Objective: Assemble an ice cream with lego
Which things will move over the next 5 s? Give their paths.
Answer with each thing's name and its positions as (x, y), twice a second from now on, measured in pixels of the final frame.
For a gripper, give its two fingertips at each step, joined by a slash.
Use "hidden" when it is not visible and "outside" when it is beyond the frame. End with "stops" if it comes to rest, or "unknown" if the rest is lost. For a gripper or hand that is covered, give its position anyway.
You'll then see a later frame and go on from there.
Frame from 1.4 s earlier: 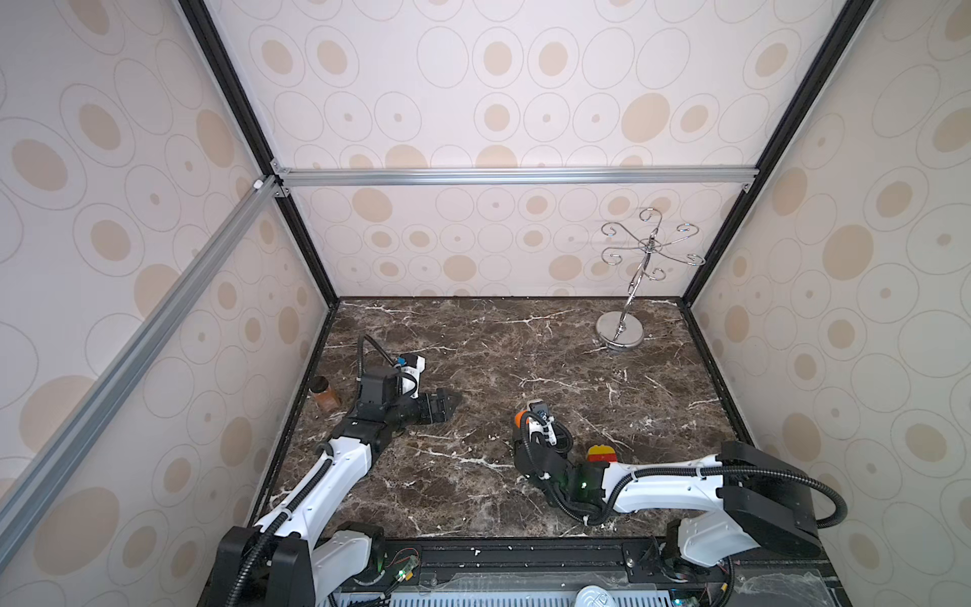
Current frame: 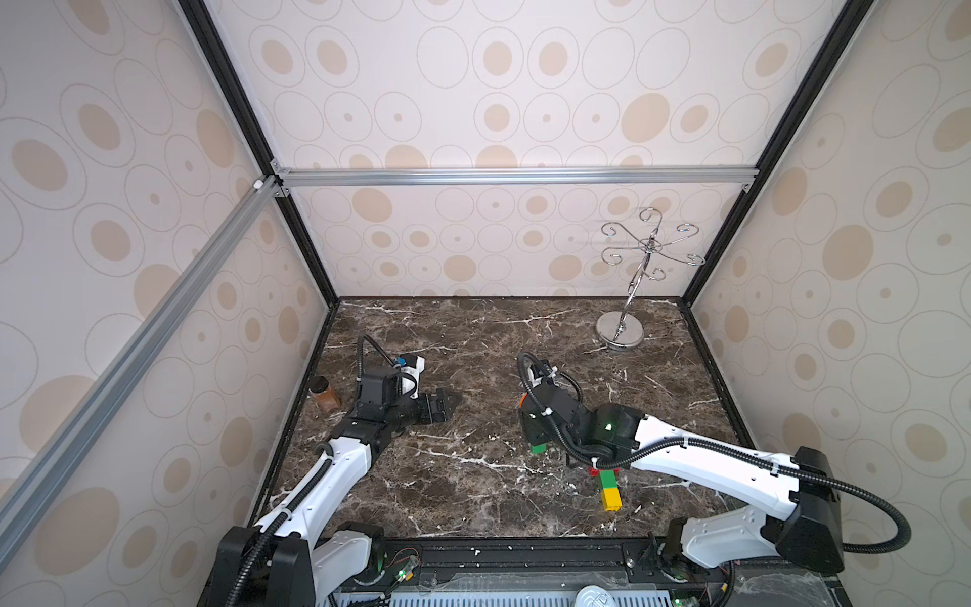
orange rounded lego brick: (528, 401) hidden (532, 446) (532, 448) (536, 452) (539, 458) (539, 461) stops
green and yellow lego stack: (536, 434) (541, 452) (546, 467) (548, 475) (551, 480) (554, 487) stops
robot's right gripper: (522, 410)/(548, 402) (519, 427)/(543, 417) (519, 449)/(541, 436) (521, 464)/(541, 450) (525, 469)/(545, 455) (527, 477)/(547, 462) (527, 480)/(547, 465) (528, 483)/(548, 468) stops

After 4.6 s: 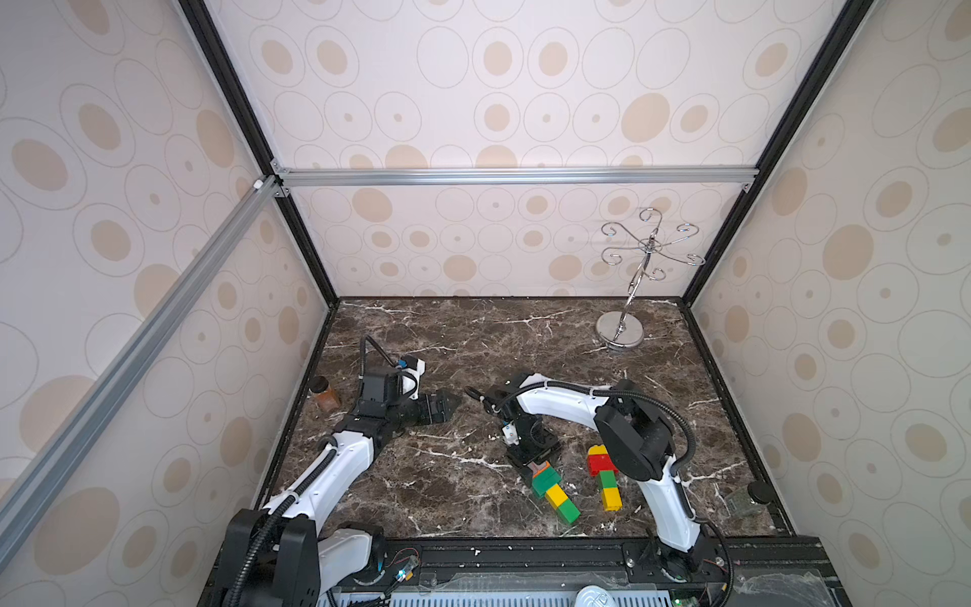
robot's left gripper: (429, 404)/(459, 400) (428, 404)/(459, 400) (428, 404)/(459, 400) (428, 404)/(458, 400) (426, 403)/(457, 399) (403, 385)/(439, 381) (379, 374)/(420, 373) (363, 383)/(404, 379) (362, 384)/(402, 380) (359, 380)/(399, 374) (356, 381)/(397, 374)
robot's right gripper: (529, 486)/(549, 472) (527, 488)/(551, 470) (532, 479)/(557, 458) (539, 471)/(566, 450) (534, 461)/(562, 439) (546, 424)/(580, 406) (601, 386)/(639, 380) (616, 390)/(654, 386) stops

